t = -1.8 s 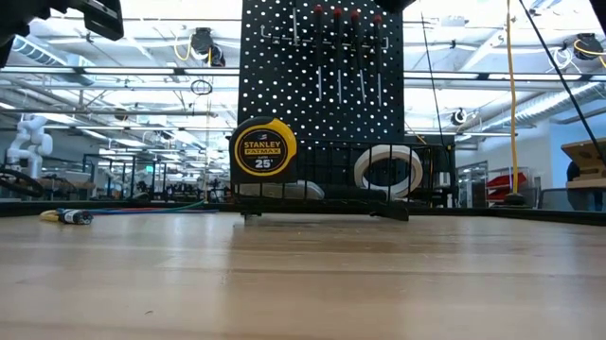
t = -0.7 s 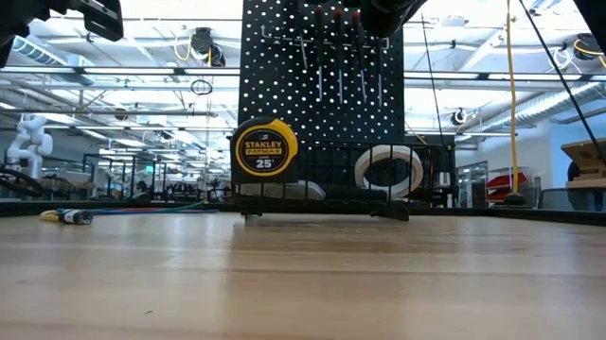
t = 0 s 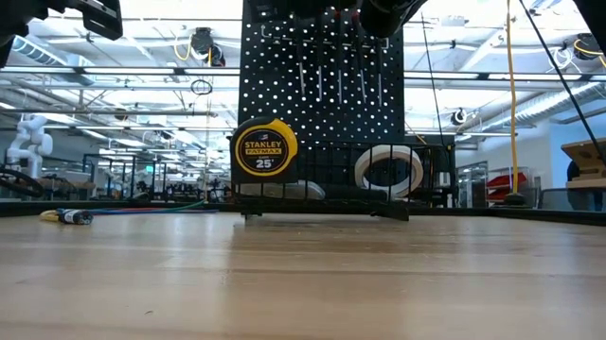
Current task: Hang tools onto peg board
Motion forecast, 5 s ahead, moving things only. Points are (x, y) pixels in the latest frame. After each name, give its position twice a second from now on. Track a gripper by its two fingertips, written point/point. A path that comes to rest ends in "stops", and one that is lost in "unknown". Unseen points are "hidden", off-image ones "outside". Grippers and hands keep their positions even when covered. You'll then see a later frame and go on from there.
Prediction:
robot's left gripper: outside outside outside outside outside (233, 56)/(233, 56) (260, 103)/(260, 103) (266, 104)/(266, 104) (260, 76)/(260, 75) (235, 32)/(235, 31) (202, 23)/(201, 21)
robot's right gripper: (272, 9)/(286, 7) outside outside outside outside (363, 17)/(363, 17) (372, 16)/(372, 16) (372, 17)/(372, 17) (372, 16)/(372, 16) (398, 6)/(398, 6) (429, 53)/(429, 53)

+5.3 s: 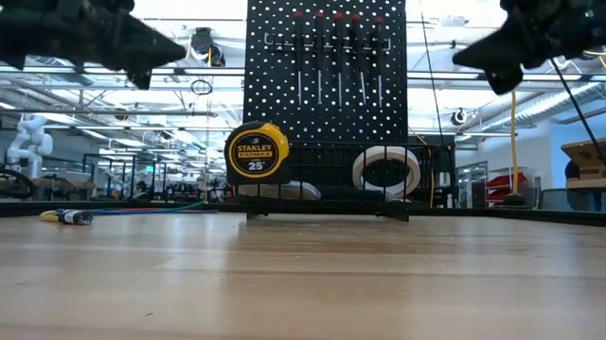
robot's left gripper: (184, 49)/(183, 47) (174, 57)/(174, 55) (172, 73)/(172, 71) (174, 95)/(174, 94) (172, 111)/(172, 110) stops
robot's right gripper: (448, 54)/(448, 54) (468, 77)/(468, 77) (482, 74)/(482, 74) (482, 91)/(482, 91) stops

